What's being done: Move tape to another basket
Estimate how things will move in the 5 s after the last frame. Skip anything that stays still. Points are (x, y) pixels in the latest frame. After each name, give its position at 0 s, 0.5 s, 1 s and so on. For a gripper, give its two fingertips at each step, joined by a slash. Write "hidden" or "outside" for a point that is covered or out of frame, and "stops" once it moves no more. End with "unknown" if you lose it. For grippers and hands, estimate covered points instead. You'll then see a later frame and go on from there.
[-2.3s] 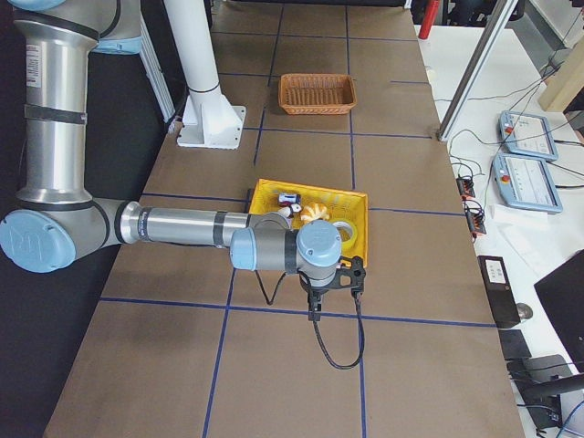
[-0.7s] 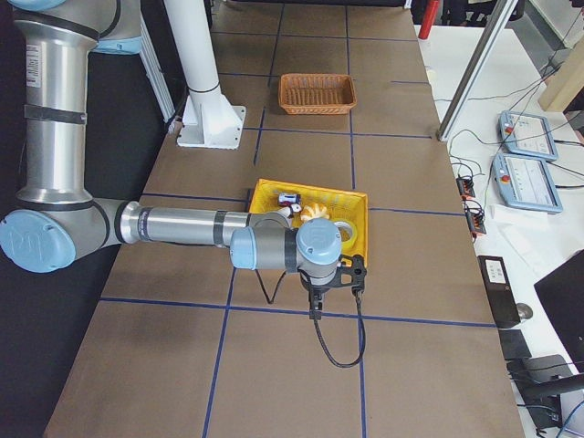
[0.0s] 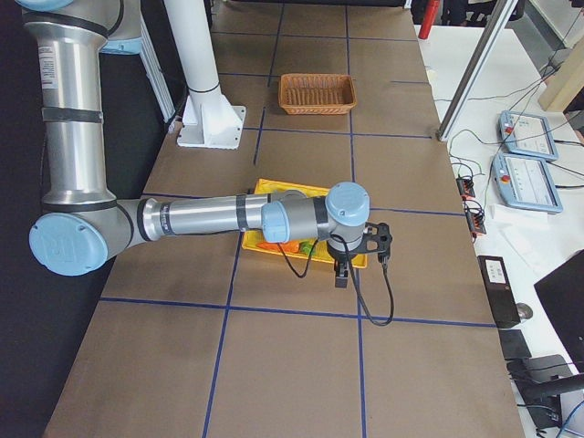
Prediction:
yellow tape roll: hidden (342, 235) (342, 235) (342, 235) (342, 235) (342, 235) (342, 235) (342, 235) (343, 206) (344, 172) (338, 139)
robot's left gripper: outside outside outside outside outside outside outside outside outside outside (333, 4)/(335, 7)
robot's right gripper: (342, 246)/(342, 277) (343, 218)/(345, 245) (342, 215)/(342, 241) (341, 223)/(340, 248) (337, 228)/(337, 252) (336, 232)/(335, 255) (336, 237)/(335, 256) (336, 243)/(336, 248) (342, 228)/(341, 234) (342, 188)/(341, 193) (334, 151)/(333, 156)

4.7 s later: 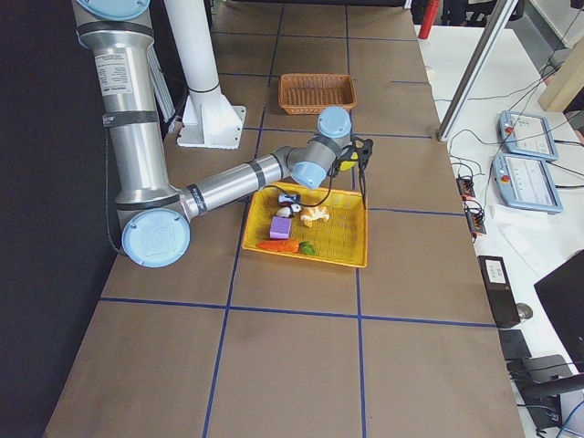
yellow tape roll: (344, 158) (334, 124) (316, 98) (299, 72) (283, 47) (279, 45) (276, 42) (274, 40) (273, 38) (272, 36) (279, 40)
robot's left gripper: outside (330, 16)/(333, 18) (323, 31)/(329, 26) (318, 30)/(327, 18) (301, 32)/(313, 12) (289, 34)/(301, 14) (279, 37)/(292, 18) (277, 39)/(290, 19) (277, 38)/(288, 21) (279, 31)/(279, 31) (284, 26)/(284, 26)
robot's right gripper: (339, 169)/(338, 173) (329, 140)/(327, 144) (313, 115)/(311, 119) (297, 86)/(295, 91) (281, 60)/(280, 65) (275, 56)/(274, 61) (272, 52)/(271, 57) (271, 50)/(270, 54) (271, 49)/(269, 54) (273, 42)/(267, 59) (277, 39)/(270, 62)

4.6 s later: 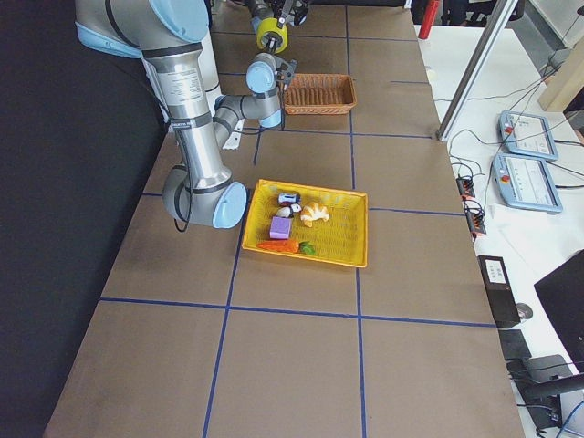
yellow tape roll: (272, 36) (280, 41) (288, 46) (296, 53) (306, 66) (312, 79) (316, 91) stops
robot's left gripper: (278, 31)/(278, 31) (286, 26)/(286, 26) (295, 38)/(295, 38) (302, 59)/(302, 59) (312, 78)/(312, 78) (315, 96)/(315, 96) (314, 95)/(314, 95) (316, 83)/(313, 90) (324, 49)/(320, 59) (339, 25)/(335, 33) (346, 7)/(344, 15)
robot's right gripper: (274, 41)/(267, 60) (279, 39)/(272, 63) (304, 54)/(299, 79) (332, 91)/(329, 115) (343, 137)/(345, 158) (341, 177)/(348, 198) (338, 189)/(346, 211) (335, 197)/(344, 221) (325, 234)/(334, 262) (313, 264)/(320, 295) (311, 267)/(315, 300)

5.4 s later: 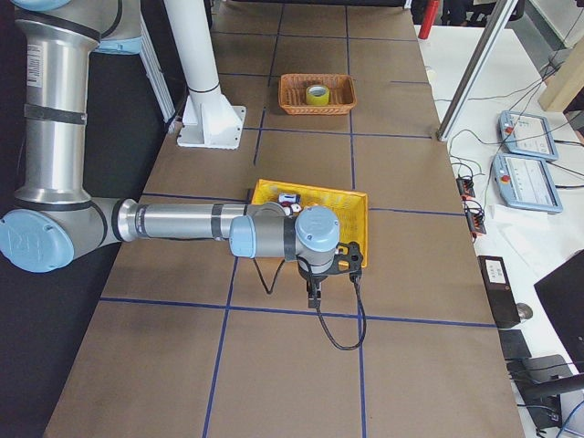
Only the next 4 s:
robot's left gripper: outside/(345, 3) outside outside stops

